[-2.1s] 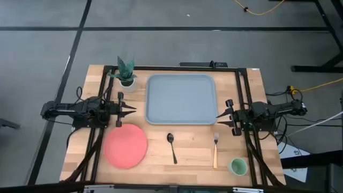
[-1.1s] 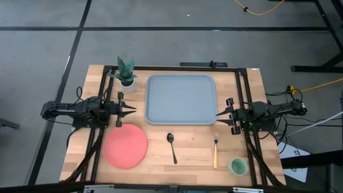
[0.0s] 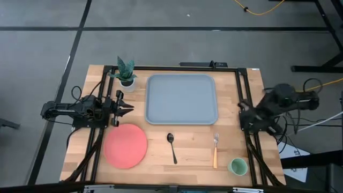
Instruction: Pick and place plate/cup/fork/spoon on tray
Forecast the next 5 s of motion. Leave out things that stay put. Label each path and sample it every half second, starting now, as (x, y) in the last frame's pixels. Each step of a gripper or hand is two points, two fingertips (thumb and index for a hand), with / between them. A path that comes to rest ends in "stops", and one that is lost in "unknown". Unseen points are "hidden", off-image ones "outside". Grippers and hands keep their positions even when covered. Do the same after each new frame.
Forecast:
green cup: (237, 167) (237, 167) (237, 167) (237, 167) (237, 167) hidden hidden (210, 109) (212, 72) hidden hidden
robot's right gripper: (246, 134)/(241, 130) (240, 147)/(239, 144) (243, 156)/(242, 152) (242, 160)/(241, 155) (240, 160)/(240, 156) (237, 160)/(238, 156) (239, 152)/(239, 152) (215, 101)/(215, 101) (217, 71)/(217, 71) (210, 76)/(210, 76) (208, 80)/(208, 80)

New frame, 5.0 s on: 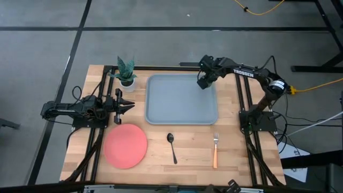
robot's left gripper: (135, 103)/(135, 105) (135, 104)/(135, 105) (135, 104)/(135, 105) (135, 104)/(135, 105) (138, 113)/(138, 115) (131, 120)/(131, 122) (134, 115)/(134, 117) (137, 114)/(137, 116) (138, 119)/(138, 121) (135, 121)/(135, 123) (129, 125)/(129, 127)
robot's right gripper: (208, 80)/(208, 80) (208, 81)/(208, 80) (212, 75)/(213, 75) (227, 105)/(227, 104) (227, 107)/(228, 106) (223, 115)/(223, 114) (223, 123)/(224, 122) (223, 128)/(224, 127) stops

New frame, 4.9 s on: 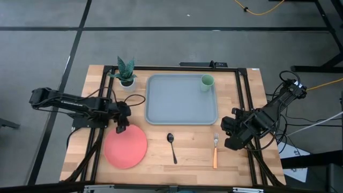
red plate: (125, 146) (125, 150) (125, 154) (124, 156) (136, 143) (156, 121) (176, 98) (175, 95) (180, 102) stops
robot's left gripper: (129, 123)/(130, 125) (127, 128)/(128, 130) (126, 132)/(126, 134) (127, 136)/(126, 138) (134, 135)/(134, 135) (147, 114)/(147, 114) (161, 90)/(161, 90) (161, 87)/(162, 87) (162, 84)/(163, 84) (168, 103)/(168, 104) (177, 106)/(177, 108)
robot's right gripper: (223, 130)/(223, 128) (223, 130)/(223, 128) (223, 130)/(223, 129) (223, 130)/(223, 129) (223, 130)/(223, 129) (223, 130)/(223, 129) (224, 131)/(225, 129) (228, 136)/(228, 134) (228, 136)/(228, 134) (224, 138)/(225, 136) (221, 139)/(222, 137)

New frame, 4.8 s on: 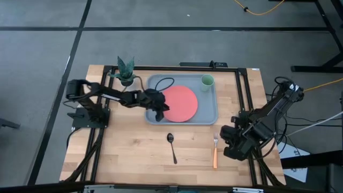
human hand on the right: outside outside outside outside outside outside outside outside outside (24, 23)/(29, 20) (113, 25)/(117, 27)
robot's left gripper: (170, 107)/(170, 109) (177, 106)/(177, 108) (176, 103)/(176, 104) (179, 104)/(179, 105) (152, 104)/(152, 106) (137, 104)/(137, 106) (144, 127)/(144, 129) (154, 143)/(153, 144) (165, 147)/(164, 148) (176, 144)/(175, 146) (171, 143)/(170, 144)
robot's right gripper: (222, 138)/(223, 136) (221, 140)/(222, 139) (221, 141)/(221, 139) (221, 141)/(221, 139) (221, 141)/(222, 140) (217, 139)/(218, 137) (216, 139)/(217, 137) (213, 141)/(214, 140) (214, 145)/(214, 143) (217, 149)/(217, 148) (216, 149)/(217, 147)

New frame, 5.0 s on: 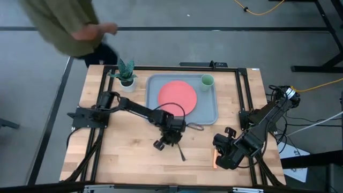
dark metal spoon: (178, 145) (184, 144) (185, 143) (185, 143) (188, 142) (194, 138) stops
human hand on the right: (113, 25)/(117, 27) (170, 11)/(174, 14) (208, 9)/(211, 12) (241, 11)/(243, 13) outside outside outside outside outside outside outside
robot's left gripper: (171, 143)/(170, 144) (181, 138)/(180, 139) (179, 141)/(177, 142) (183, 145)/(181, 146) (188, 145)/(186, 147) (191, 139)/(190, 141) (143, 126)/(142, 128) (142, 111)/(141, 113) (136, 104)/(136, 106) (135, 102)/(136, 103) (136, 100)/(137, 102)
robot's right gripper: (216, 149)/(217, 147) (217, 152)/(217, 150) (216, 152)/(217, 150) (215, 151)/(215, 150) (216, 154)/(217, 153) (217, 155)/(217, 153) (218, 156)/(218, 155) (217, 156)/(217, 155) (216, 156)/(217, 154) (213, 150)/(213, 148) (204, 137)/(205, 135)

